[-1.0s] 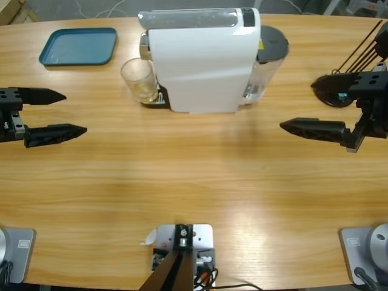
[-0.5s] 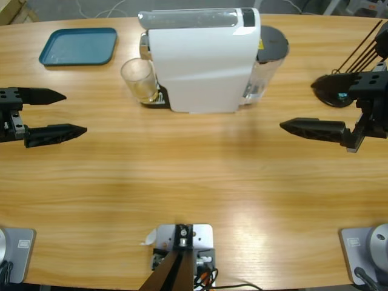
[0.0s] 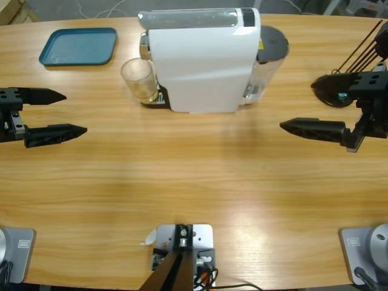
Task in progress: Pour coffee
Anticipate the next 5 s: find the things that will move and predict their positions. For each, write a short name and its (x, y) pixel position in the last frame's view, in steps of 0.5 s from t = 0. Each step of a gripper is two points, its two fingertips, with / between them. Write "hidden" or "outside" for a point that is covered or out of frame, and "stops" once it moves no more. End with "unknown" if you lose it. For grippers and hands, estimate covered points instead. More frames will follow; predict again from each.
clear glass cup: (139, 80) (139, 80) (139, 80) (139, 80) (139, 80) (139, 80) (140, 80) (131, 76) (87, 52) (69, 42) (68, 41)
robot's left gripper: (46, 92)/(64, 126) (46, 92)/(64, 126) (68, 83)/(86, 117) (102, 52)/(120, 82) (114, 50)/(131, 77) (124, 53)/(140, 78) (133, 64)/(138, 74) (126, 61)/(132, 70) (76, 39)/(76, 39) (36, 13)/(36, 13) (60, 32)/(60, 32)
robot's right gripper: (294, 124)/(323, 86) (295, 124)/(323, 86) (293, 125)/(321, 87) (287, 127)/(315, 91) (284, 128)/(312, 92) (279, 129)/(307, 94) (277, 129)/(304, 94) (279, 126)/(306, 92) (279, 126)/(306, 92) (275, 129)/(302, 95) (269, 134)/(295, 102)

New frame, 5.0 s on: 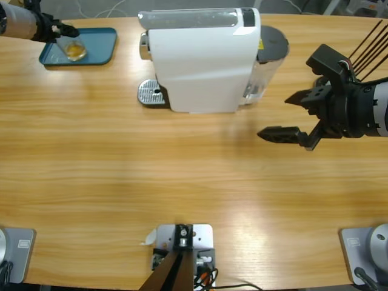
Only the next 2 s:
robot's left gripper: (60, 32)/(60, 32) (52, 29)/(80, 29) outside/(34, 8) outside/(13, 100) outside/(22, 139)
robot's right gripper: (269, 134)/(295, 102) (269, 134)/(295, 102) (275, 121)/(303, 85) (318, 120)/(349, 81) (335, 124)/(369, 86)

